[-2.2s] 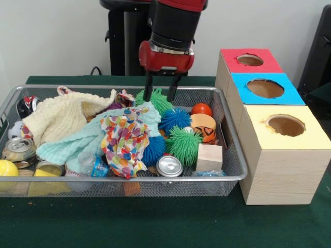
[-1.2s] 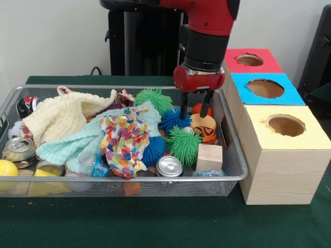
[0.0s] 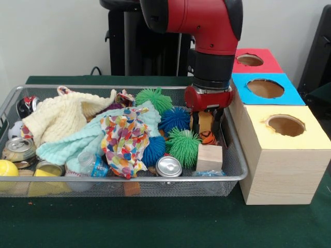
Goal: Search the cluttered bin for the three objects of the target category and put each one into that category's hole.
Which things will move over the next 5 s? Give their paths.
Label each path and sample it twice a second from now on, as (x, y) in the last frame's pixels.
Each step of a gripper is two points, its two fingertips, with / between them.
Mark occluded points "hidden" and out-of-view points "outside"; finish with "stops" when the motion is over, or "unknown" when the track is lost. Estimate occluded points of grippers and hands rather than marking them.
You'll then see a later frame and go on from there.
orange striped plush tiger: (209, 138) (209, 139) (209, 141) (209, 141) (210, 142) (211, 141) (211, 138) (201, 131) (183, 111) (197, 79) (230, 57)
gripper: (211, 136)/(197, 139) (207, 139)/(194, 141) (207, 141)/(193, 144) (209, 143)/(194, 146) (201, 146)/(201, 146) (201, 146)/(201, 146) (200, 140)/(200, 140) (186, 131)/(186, 131) (169, 111)/(169, 111) (188, 74)/(188, 74) (222, 57)/(222, 57)

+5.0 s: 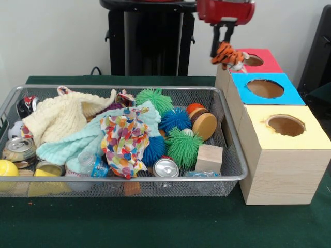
orange striped plush tiger: (230, 57) (250, 53) (231, 50) (218, 44) (224, 44) (235, 47) (247, 50) (253, 55) (253, 55) (253, 54) (250, 52)
gripper: (219, 58)/(219, 58) (239, 53)/(239, 53) (225, 49)/(225, 49) (210, 41)/(210, 41) (217, 42)/(217, 42) (228, 44)/(228, 44) (239, 46)/(239, 46) (246, 52)/(246, 52) (247, 53)/(247, 53) (247, 53)/(247, 53) (244, 49)/(244, 49)

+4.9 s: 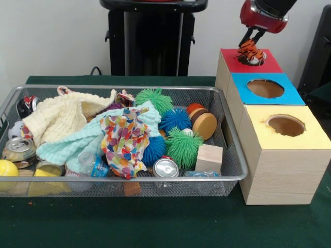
orange striped plush tiger: (251, 52) (243, 53) (241, 57) (242, 58) (246, 57) (251, 55) (251, 54) (252, 53) (252, 52) (252, 49) (248, 51)
gripper: (244, 49)/(244, 49) (235, 49)/(235, 49) (231, 54)/(231, 54) (233, 54)/(233, 54) (236, 54)/(236, 54) (243, 51)/(243, 51) (244, 51)/(244, 51) (245, 50)/(245, 50) (244, 48)/(244, 48) (246, 46)/(246, 46) (242, 47)/(242, 47)

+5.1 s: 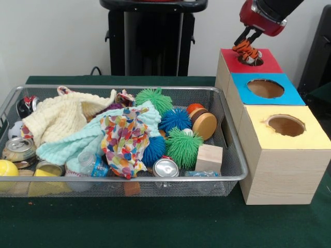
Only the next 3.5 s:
gripper: (239, 48)/(239, 48) (238, 48)/(238, 48) (238, 48)/(238, 48) (245, 52)/(232, 46) (245, 52)/(232, 46) (248, 49)/(235, 43) (244, 43)/(231, 36) (232, 35)/(218, 27)

